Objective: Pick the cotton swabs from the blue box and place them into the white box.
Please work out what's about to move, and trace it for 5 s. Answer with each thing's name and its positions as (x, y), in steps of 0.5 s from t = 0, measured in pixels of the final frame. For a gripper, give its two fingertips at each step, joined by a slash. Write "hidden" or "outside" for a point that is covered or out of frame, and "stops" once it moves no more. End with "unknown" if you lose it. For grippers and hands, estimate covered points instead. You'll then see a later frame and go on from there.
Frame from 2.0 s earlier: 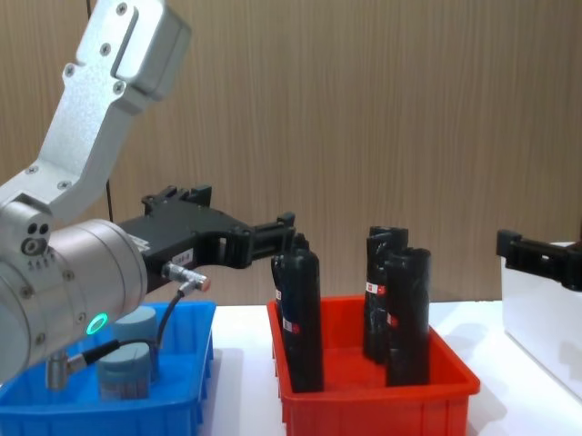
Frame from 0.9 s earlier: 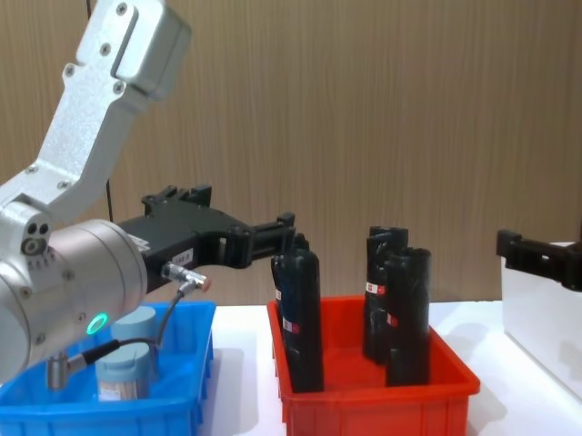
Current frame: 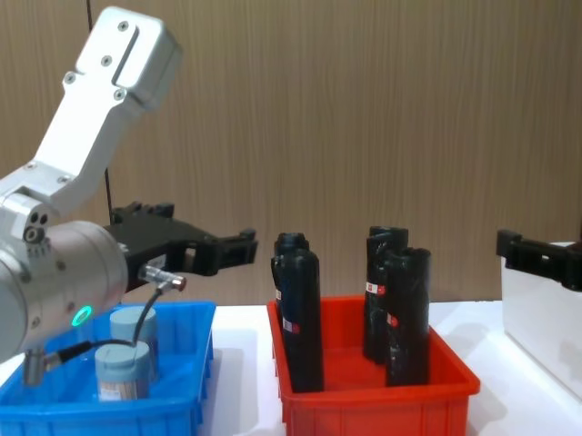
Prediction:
cotton swab jar with blue lid: (124, 377) (124, 377) (124, 377) (124, 377) (124, 377) (124, 377) (124, 377) (128, 375) (136, 350) (145, 320) (178, 266)
left gripper: (168, 215)/(251, 244) (117, 252)/(203, 273) (78, 291)/(163, 303) (56, 325)/(136, 331) (64, 330)/(138, 333) (77, 336)/(147, 339) (93, 344)/(157, 347) (114, 351)/(163, 354) (125, 322)/(171, 327) (136, 288)/(180, 294) (169, 230)/(212, 238)

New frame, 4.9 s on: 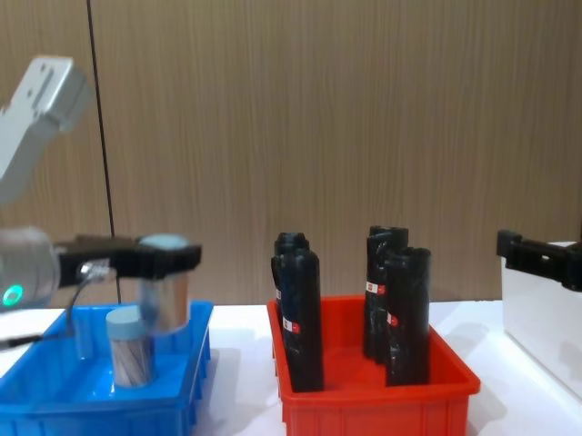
cotton swab jar with blue lid: (164, 283) (240, 203) (317, 161) (353, 153) (368, 153) (385, 156) (390, 157) (394, 158) stops
left gripper: (153, 247)/(197, 256) (236, 167)/(272, 171) (318, 122)/(347, 119) (357, 113)/(383, 106) (375, 113)/(400, 108) (398, 116)/(420, 112) (402, 117)/(425, 113) (407, 118)/(430, 114) stops
right gripper: (502, 243)/(580, 231) (502, 243)/(580, 231) (502, 243)/(580, 231) (502, 243)/(580, 231) (502, 243)/(580, 231) (498, 243)/(578, 230) (478, 242)/(555, 224) (459, 240)/(533, 219) (435, 228)/(505, 210) (409, 213)/(477, 199) (386, 200)/(450, 189)

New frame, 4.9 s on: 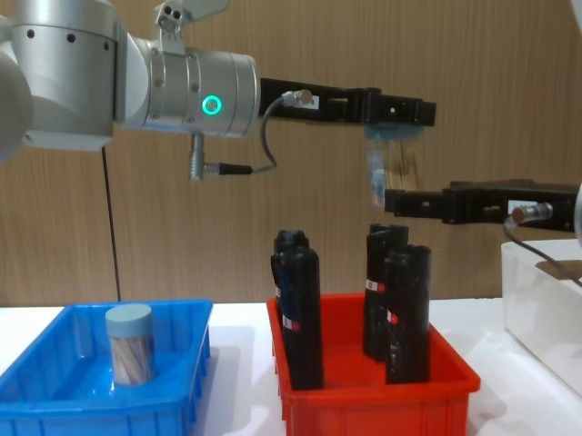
cotton swab jar with blue lid: (395, 158) (395, 158) (394, 156) (393, 152) (391, 148) (405, 152) (442, 170) (479, 188) hidden hidden hidden
left gripper: (408, 118)/(431, 114) (408, 118)/(431, 114) (406, 118)/(432, 114) (401, 117)/(435, 114) (396, 117)/(438, 114) stops
right gripper: (389, 202)/(454, 191) (373, 193)/(437, 182) (363, 187)/(422, 177) (360, 182)/(408, 173) (358, 177)/(395, 170) (372, 181)/(403, 175) (410, 199)/(443, 193) (448, 217)/(483, 210) outside outside outside

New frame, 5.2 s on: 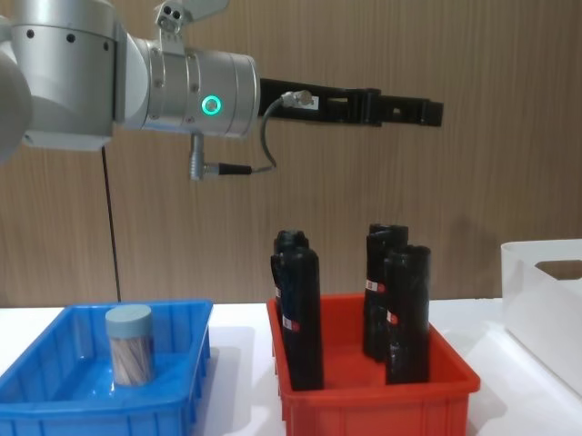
left gripper: (393, 116)/(439, 114) (393, 116)/(439, 114) (393, 116)/(439, 114) (380, 124)/(430, 126) (327, 161)/(390, 173) (285, 183)/(353, 204) (249, 190)/(324, 216) (214, 197)/(296, 227) (206, 198)/(290, 229) stops
right gripper: outside outside outside outside (577, 235)/(580, 224) (551, 242)/(580, 230) (528, 243)/(580, 231) (506, 244)/(580, 231) (501, 249)/(580, 234) (500, 256)/(580, 238) (492, 265)/(567, 244)

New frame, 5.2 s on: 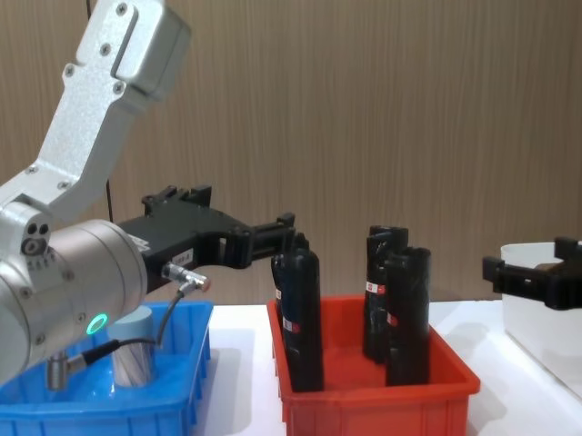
black garbage bag roll: (407, 322) (407, 322) (407, 322) (407, 322) (407, 322) (407, 322) (407, 322) (408, 322) (412, 313) (427, 274) (442, 234)
red plastic box: (369, 376) (369, 376) (369, 376) (369, 376) (369, 376) (369, 376) (369, 376) (369, 376) (371, 376) (379, 375) (387, 373)
right gripper: (486, 269)/(558, 248) (464, 268)/(526, 250) (429, 263)/(486, 248) (413, 263)/(466, 249) (397, 262)/(446, 250) (386, 263)/(432, 253) (381, 266)/(425, 258) (381, 272)/(420, 263) (386, 266)/(418, 258) (409, 227)/(441, 220) (432, 188)/(463, 181)

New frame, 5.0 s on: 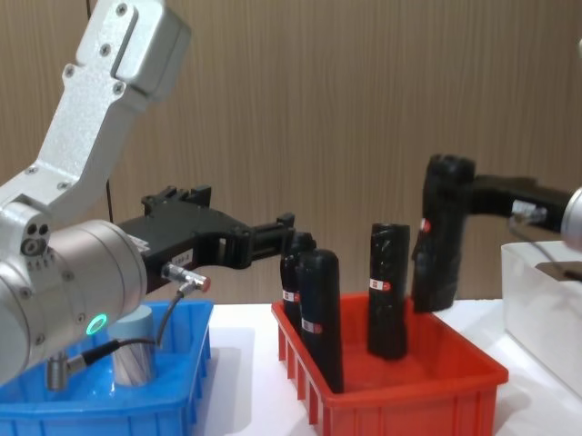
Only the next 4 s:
black garbage bag roll: (442, 234) (480, 179) (536, 162) hidden hidden hidden hidden hidden hidden
right gripper: (432, 188)/(463, 181) (475, 131)/(505, 126) (530, 108)/(559, 106) outside outside outside outside outside (568, 194)/(580, 185)

